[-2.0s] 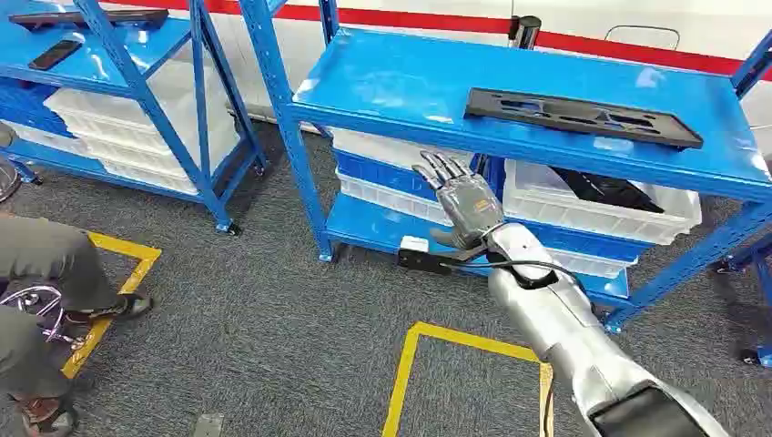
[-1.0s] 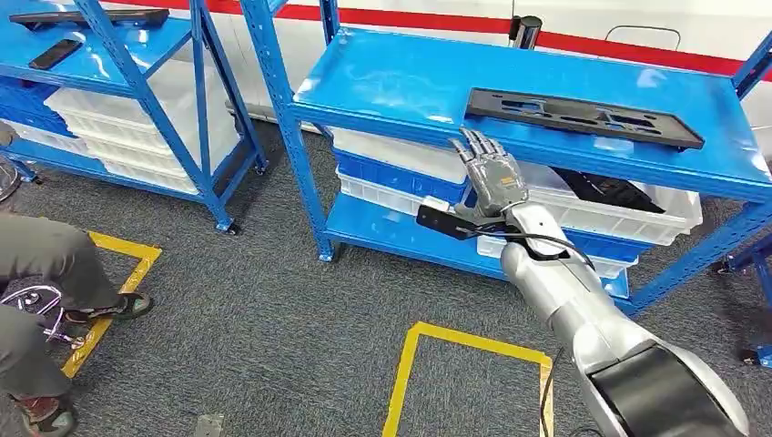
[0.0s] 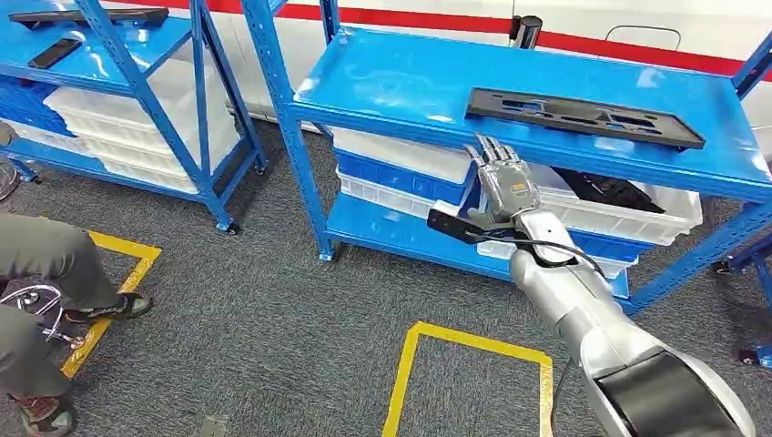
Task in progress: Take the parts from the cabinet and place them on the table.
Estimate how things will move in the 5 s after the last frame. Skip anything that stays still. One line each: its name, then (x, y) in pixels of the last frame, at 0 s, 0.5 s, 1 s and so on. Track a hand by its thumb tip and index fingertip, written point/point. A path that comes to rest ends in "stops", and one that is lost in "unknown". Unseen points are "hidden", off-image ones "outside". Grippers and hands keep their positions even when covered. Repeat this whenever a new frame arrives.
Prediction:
black plastic license plate holder: (581, 117) (590, 124) (591, 138) (593, 153) (576, 160) (576, 180) (578, 177) (565, 170) (536, 136) (528, 142) (555, 169)
five-fingered robot hand: (466, 214)/(467, 146) (474, 215)/(473, 148) (484, 209)/(486, 145) (493, 203)/(500, 141) (505, 195)/(510, 138) (508, 174)/(513, 127) (512, 172)/(520, 129) (508, 164)/(509, 140) (497, 122)/(490, 92) (496, 127)/(489, 95) (507, 161)/(498, 133)

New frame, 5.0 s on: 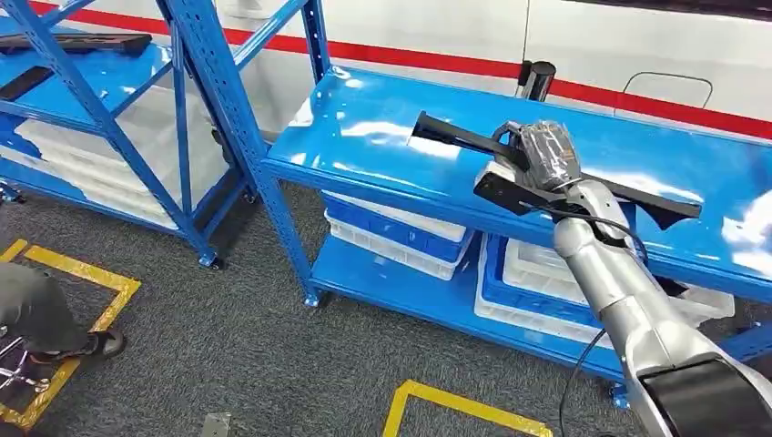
black plastic license plate holder: (555, 169) (545, 174) (553, 178) (551, 187) (558, 187) (558, 185) (561, 188) (563, 190) (563, 188) (566, 185) (566, 182)
five-fingered robot hand: (507, 161)/(498, 133) (499, 164)/(491, 138) (507, 167)/(498, 142) (510, 169)/(503, 141) (516, 169)/(510, 142) (514, 166)/(507, 140) (514, 169)/(508, 142) (516, 170)/(510, 144) (516, 169)/(510, 143) (520, 166)/(515, 139) (522, 162)/(519, 134)

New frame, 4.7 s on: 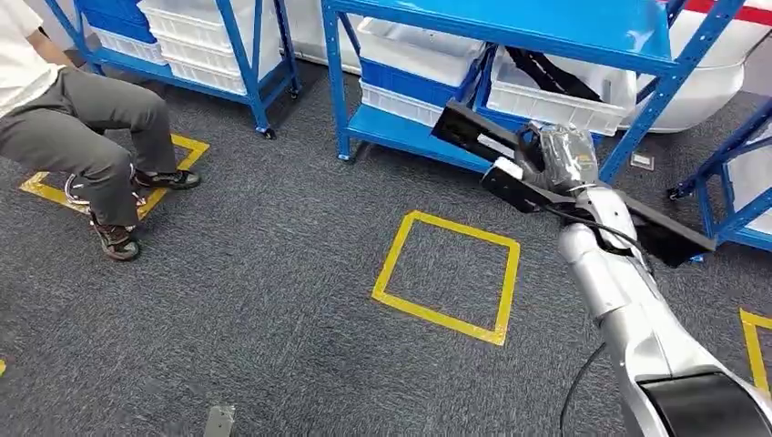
black plastic license plate holder: (568, 183) (565, 181) (567, 179) (573, 176) (579, 172) (611, 168) (621, 167) (632, 169) (641, 175) (648, 181) (654, 185)
five-fingered robot hand: (522, 164)/(519, 136) (522, 160)/(520, 132) (526, 156)/(526, 128) (531, 153)/(533, 125) (536, 148)/(537, 120) (563, 141)/(567, 113) (573, 138)/(576, 109) (581, 140)/(585, 111) (589, 143)/(594, 114) (597, 146)/(603, 117) (603, 148)/(610, 120)

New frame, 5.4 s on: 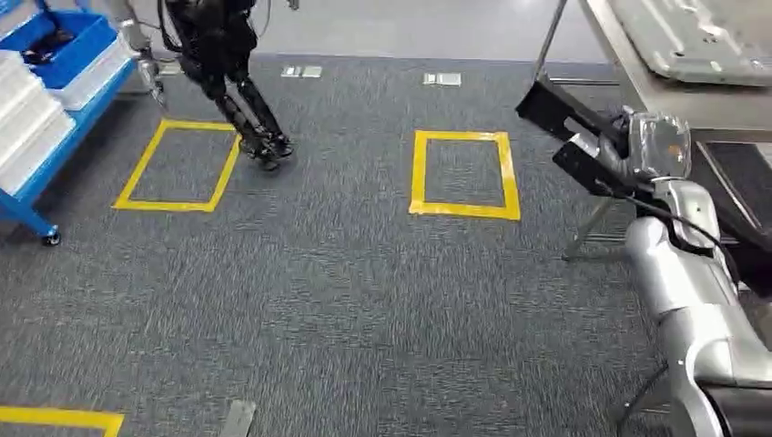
black plastic license plate holder: (657, 186) (658, 186) (662, 185) (665, 179) (667, 182) (664, 181) (675, 185) (669, 179) (663, 174) (656, 169) (656, 167)
five-fingered robot hand: (607, 150)/(614, 122) (606, 148)/(613, 120) (609, 145)/(616, 119) (608, 139)/(614, 113) (608, 143)/(614, 117) (600, 142)/(606, 116) (609, 146)/(615, 120) (602, 142)/(609, 115) (595, 138)/(602, 111) (589, 134)/(596, 106) (588, 131)/(595, 103)

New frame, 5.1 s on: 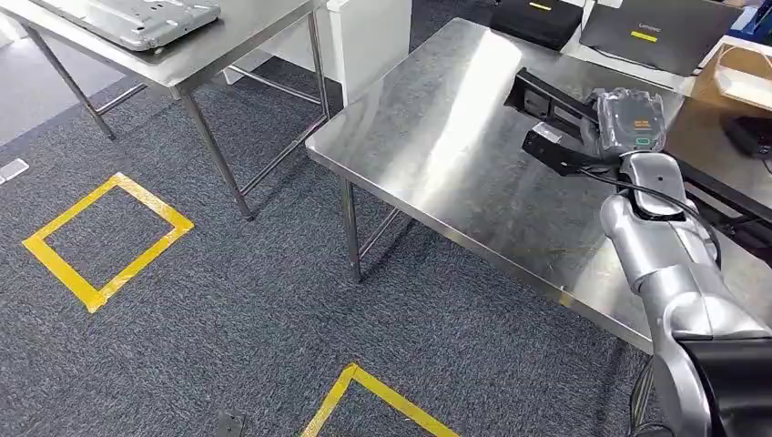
black plastic license plate holder: (656, 167) (660, 173) (666, 169) (665, 169) (661, 169) (660, 170) (649, 169) (625, 167) (577, 163) (589, 159) (597, 158)
five-fingered robot hand: (587, 130)/(595, 103) (592, 135)/(600, 107) (598, 132)/(605, 104) (598, 132)/(604, 104) (594, 133)/(600, 106) (592, 134)/(598, 107) (581, 134)/(587, 108) (557, 135)/(562, 109) (508, 141)/(508, 113) (517, 137)/(517, 108) (524, 136)/(524, 107)

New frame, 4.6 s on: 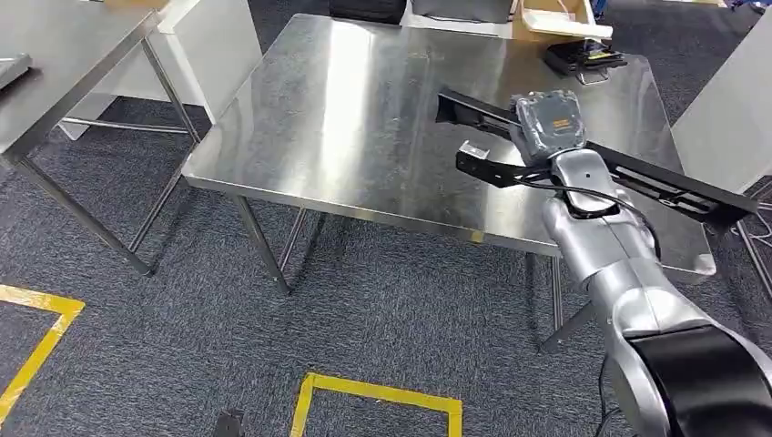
black plastic license plate holder: (591, 158) (598, 157) (604, 157) (604, 157) (604, 158) (603, 159) (600, 158) (597, 167) (557, 177) (518, 188) (485, 203)
five-fingered robot hand: (519, 136)/(519, 107) (525, 136)/(525, 107) (531, 135)/(531, 106) (531, 135)/(529, 105) (529, 137)/(528, 107) (528, 138)/(526, 109) (525, 138)/(522, 107) (521, 147)/(519, 120) (488, 165)/(483, 137) (455, 182)/(446, 155) (433, 198)/(420, 148)

